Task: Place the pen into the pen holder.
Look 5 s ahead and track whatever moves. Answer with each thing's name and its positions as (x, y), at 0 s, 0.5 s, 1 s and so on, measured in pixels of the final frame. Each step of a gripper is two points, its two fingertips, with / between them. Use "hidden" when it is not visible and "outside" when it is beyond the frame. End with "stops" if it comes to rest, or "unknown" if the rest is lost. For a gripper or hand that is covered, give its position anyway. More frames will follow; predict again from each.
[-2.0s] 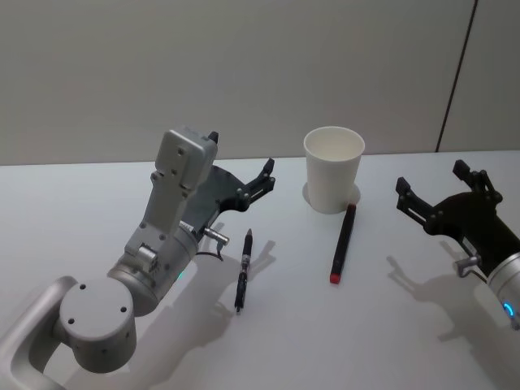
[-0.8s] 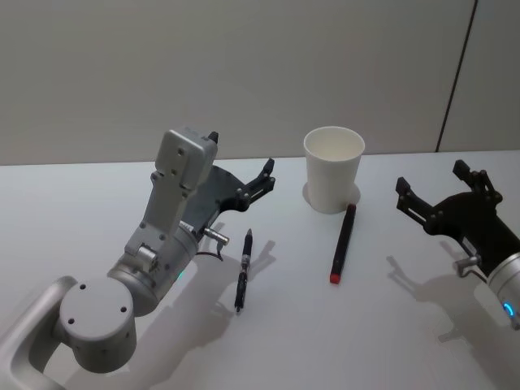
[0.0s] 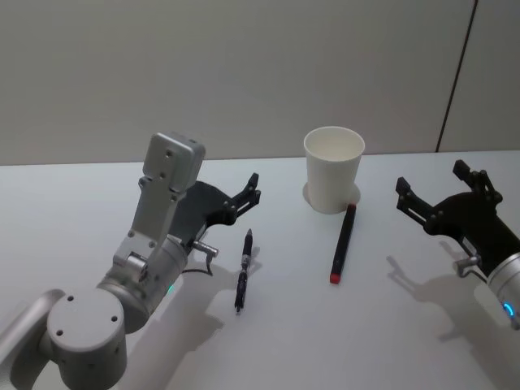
robot's left gripper: (198, 155)/(252, 178) (199, 173)/(253, 193) (214, 188)/(266, 209) (219, 204)/(268, 225) (221, 226)/(267, 248) (221, 239)/(267, 261) (222, 244)/(268, 265) (226, 246)/(266, 265) (228, 248)/(264, 265) (230, 249)/(262, 264) (232, 250)/(259, 263)

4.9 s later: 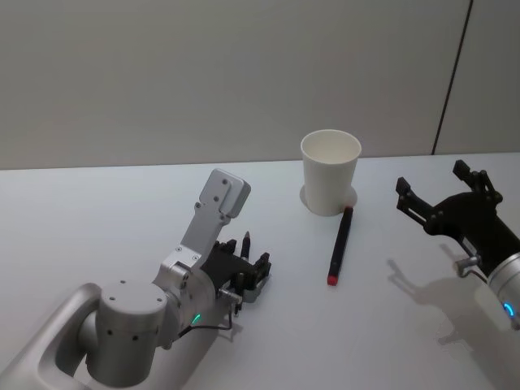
black ballpoint pen with silver tip: (244, 271) (244, 271) (244, 271) (244, 273) (240, 273) (236, 272) (236, 272) (236, 272) (236, 272) (236, 272) (225, 268)
robot's left gripper: (231, 250)/(259, 263) (233, 252)/(257, 263) (235, 253)/(254, 262) (237, 254)/(252, 261) (238, 255)/(250, 260) stops

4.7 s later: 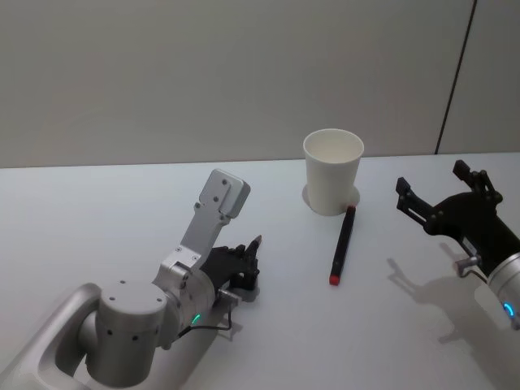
black ballpoint pen with silver tip: (236, 272) (218, 265) (195, 248) (179, 215) (196, 179) (236, 145) (272, 128) (286, 121) (291, 118) stops
robot's left gripper: (240, 256)/(247, 260) (231, 254)/(239, 257) (196, 228)/(205, 230) (175, 191)/(184, 192) (192, 148)/(201, 149) (239, 115)/(248, 117) (281, 97)/(289, 98) (294, 91)/(302, 92) (298, 89)/(306, 91) stops
robot's right gripper: (400, 180)/(455, 163) (400, 180)/(455, 163) (400, 180)/(455, 163) (400, 180)/(455, 163) (400, 180)/(455, 163) (400, 180)/(455, 163) (400, 180)/(455, 163) (400, 180)/(455, 163) (400, 180)/(455, 163) (394, 170)/(446, 158) (383, 161)/(426, 154)

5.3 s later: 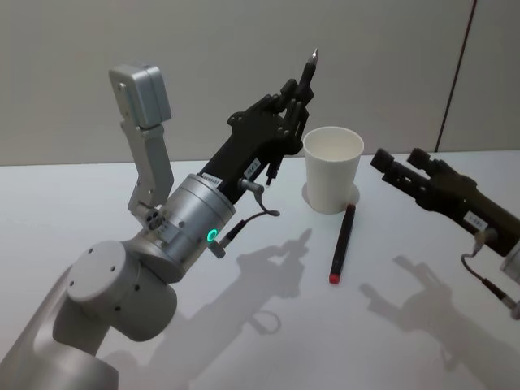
robot's right gripper: (377, 152)/(412, 150) (381, 117)/(398, 125) (410, 49)/(410, 70) (402, 19)/(406, 44) (356, 25)/(368, 49) (337, 22)/(355, 46) (316, 31)/(342, 52) (306, 42)/(337, 61) (300, 47)/(332, 65) (292, 50)/(324, 67) (291, 51)/(323, 69)

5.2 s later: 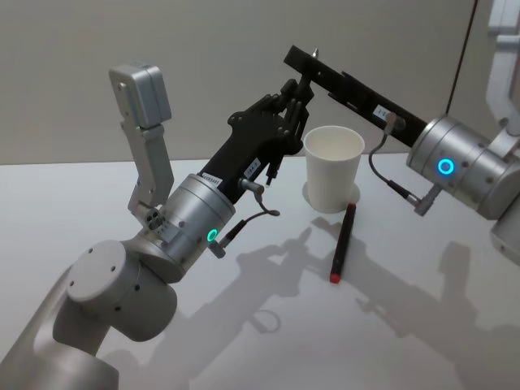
black ballpoint pen with silver tip: (292, 118) (292, 118) (292, 118) (293, 118) (293, 118) (293, 118) (293, 118) (293, 118) (293, 117) (296, 115) (318, 93)
robot's left gripper: (299, 88)/(307, 90) (299, 88)/(307, 90) (299, 88)/(307, 90) (299, 88)/(307, 90) (299, 88)/(307, 90) (299, 88)/(307, 90) (299, 88)/(307, 90) (299, 88)/(308, 90) (290, 83)/(318, 89) (280, 82)/(329, 91) (282, 82)/(334, 92)
robot's right gripper: (291, 51)/(323, 69) (286, 51)/(317, 69) (285, 52)/(312, 68) (291, 56)/(305, 64) (298, 60)/(303, 63) (298, 60)/(303, 63) (298, 60)/(303, 63) (298, 60)/(303, 63) (300, 59)/(304, 62) (297, 60)/(302, 62) (326, 36)/(331, 39)

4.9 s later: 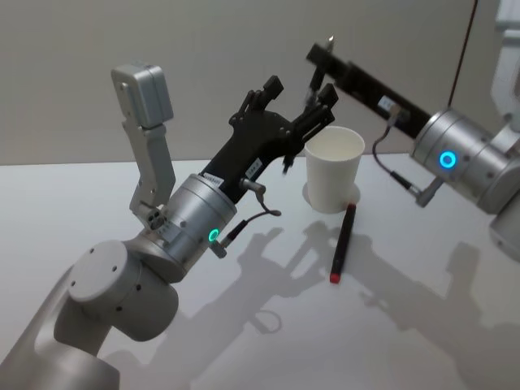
black ballpoint pen with silver tip: (308, 106) (360, 42) (405, 4) (419, 8) (407, 34) (378, 71) (357, 99) (342, 120) (330, 154) (341, 169) (332, 172)
robot's right gripper: (314, 49)/(319, 52) outside outside outside outside (374, 34)/(382, 33) (349, 49)/(357, 47) (335, 54)/(349, 52) (320, 57)/(357, 51) (314, 59)/(363, 50) (348, 45)/(401, 39)

